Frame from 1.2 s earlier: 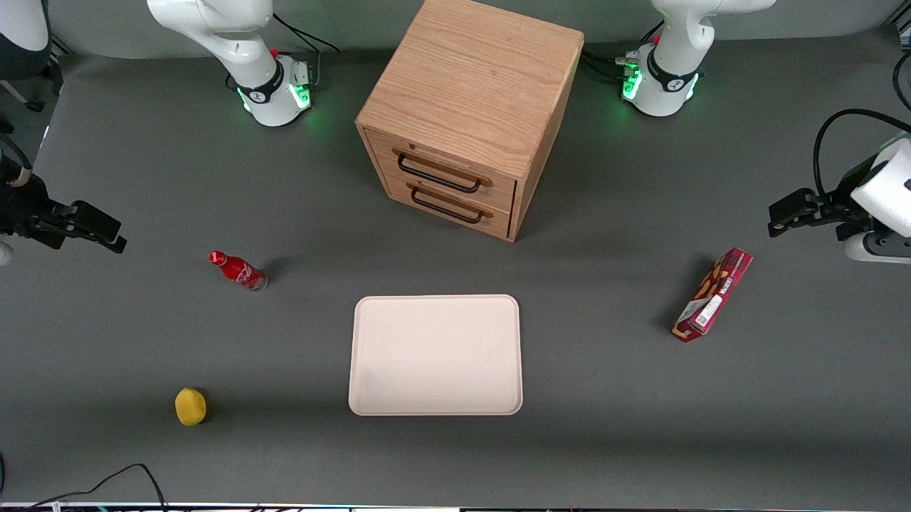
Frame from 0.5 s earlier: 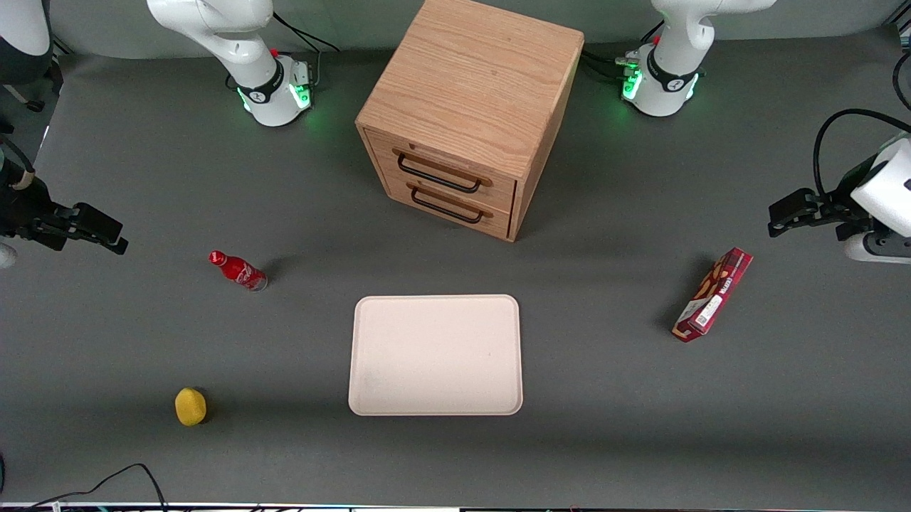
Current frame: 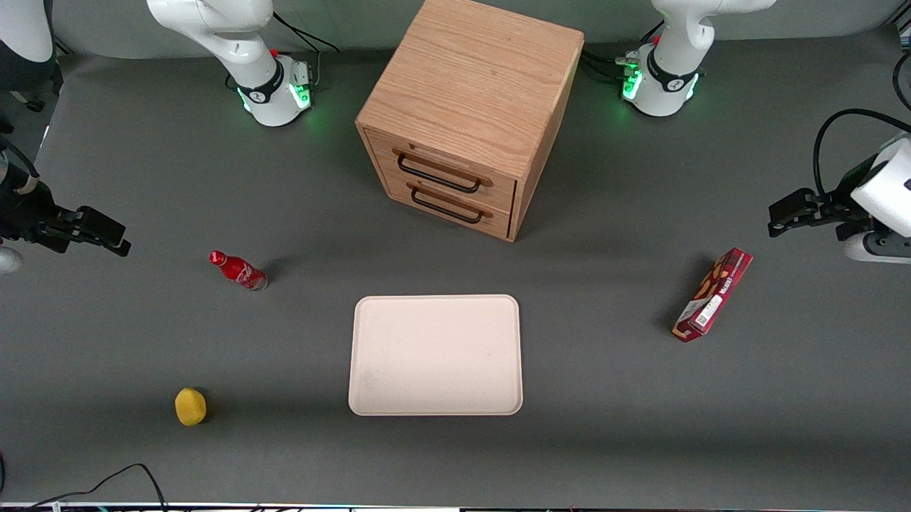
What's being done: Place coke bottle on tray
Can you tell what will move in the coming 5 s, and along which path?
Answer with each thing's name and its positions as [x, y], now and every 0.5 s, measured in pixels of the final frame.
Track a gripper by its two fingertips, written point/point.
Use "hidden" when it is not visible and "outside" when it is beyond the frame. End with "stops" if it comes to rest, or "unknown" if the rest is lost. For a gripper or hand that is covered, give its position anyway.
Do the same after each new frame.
gripper: [70, 248]/[126, 251] [70, 248]/[126, 251] [69, 248]/[125, 251] [79, 250]/[133, 254] [132, 284]/[180, 286] [170, 298]/[214, 300] [185, 282]/[227, 283] [198, 270]/[235, 272] [204, 265]/[232, 266] [213, 261]/[226, 262] [220, 266]/[233, 267]

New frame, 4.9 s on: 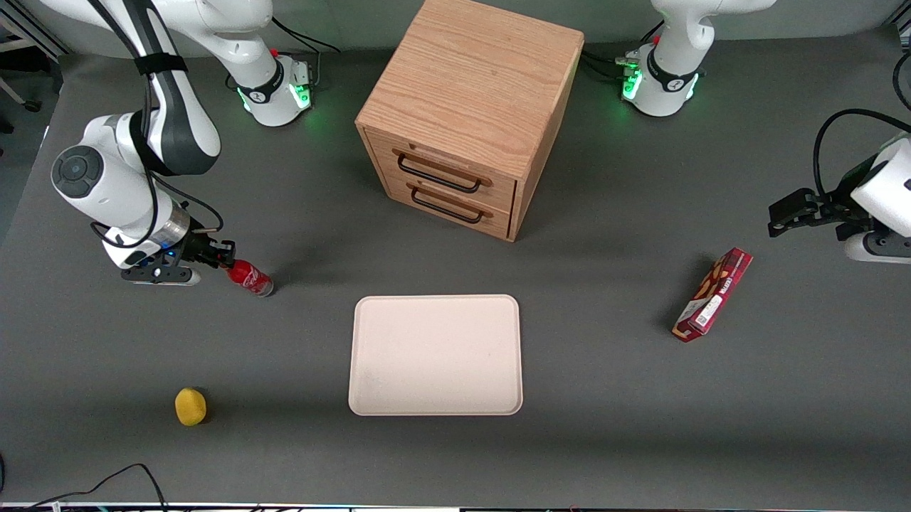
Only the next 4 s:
red coke bottle: [246, 274] [287, 310] [334, 346] [369, 373] stops
gripper: [218, 264]/[231, 265] [254, 301]/[269, 302] [320, 360]/[335, 361] [341, 363]/[355, 365] [345, 364]/[361, 366] [317, 369]/[362, 374] [205, 340]/[257, 349] [131, 274]/[181, 283] [40, 268]/[93, 276]

